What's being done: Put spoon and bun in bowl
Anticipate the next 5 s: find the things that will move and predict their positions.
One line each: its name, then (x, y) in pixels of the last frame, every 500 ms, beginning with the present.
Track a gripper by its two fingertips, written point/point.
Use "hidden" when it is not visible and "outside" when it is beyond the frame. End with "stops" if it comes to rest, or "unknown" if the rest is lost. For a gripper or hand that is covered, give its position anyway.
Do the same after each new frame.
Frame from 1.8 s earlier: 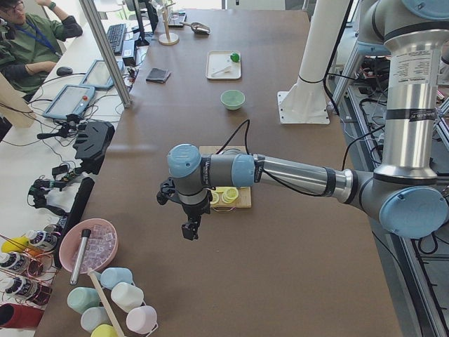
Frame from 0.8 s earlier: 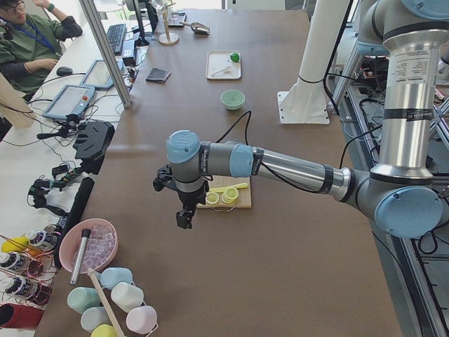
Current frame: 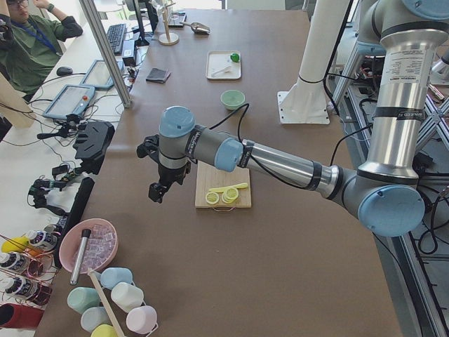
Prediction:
white spoon: (222, 70) (222, 70) (222, 70) (222, 70) (222, 70) (222, 70) (222, 71) (220, 72) (221, 77) (225, 86) (229, 95)
robot's right gripper: (220, 0)/outside (217, 9)/(212, 3) (210, 44)/(207, 36) (217, 68)/(213, 60) (221, 73)/(216, 65) (219, 74)/(217, 70) (218, 74)/(218, 73) (215, 72)/(214, 71) (214, 78)/(214, 77) (220, 88)/(221, 87) (222, 89)/(224, 88)

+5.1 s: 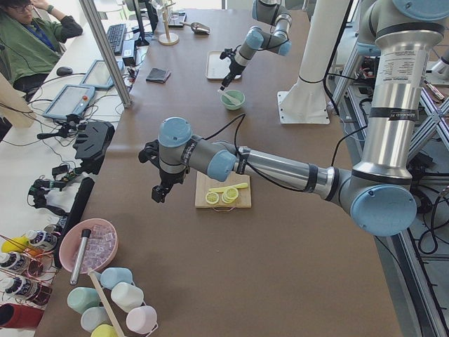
white bun: hidden hidden (222, 157) (222, 157) (222, 157) (222, 157) (222, 155) (222, 153) (222, 146) (221, 116) (229, 105)
robot's left gripper: (162, 200)/(180, 183) (167, 194)/(180, 176) (191, 169)/(199, 151) (211, 158)/(215, 142) (213, 156)/(217, 142) (217, 158)/(221, 145) (220, 160)/(224, 148) (220, 161)/(223, 152) (221, 150)/(222, 146) (220, 119)/(220, 115) (230, 97)/(230, 95)
robot's right gripper: (221, 89)/(224, 86) (215, 75)/(219, 68) (208, 46)/(210, 39) (211, 20)/(210, 14) (215, 13)/(212, 8) stops

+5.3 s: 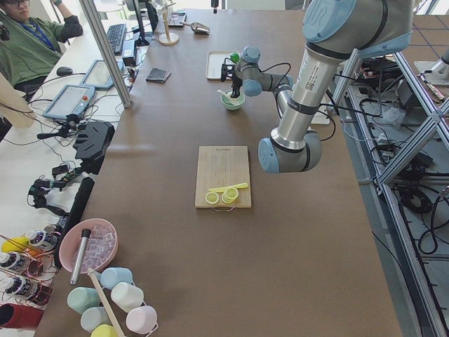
robot's left gripper: (232, 96)/(233, 89) (228, 99)/(229, 85) (204, 139)/(209, 124) (185, 189)/(196, 171) (187, 241)/(198, 217) (201, 262)/(209, 235) (203, 260)/(209, 233) (199, 250)/(206, 223) stops
robot's right gripper: (215, 13)/(212, 7) (215, 13)/(212, 7) (217, 14)/(215, 8) (225, 12)/(224, 5) (230, 6)/outside (232, 4)/outside (232, 5)/outside (232, 5)/outside (234, 6)/(234, 0) stops

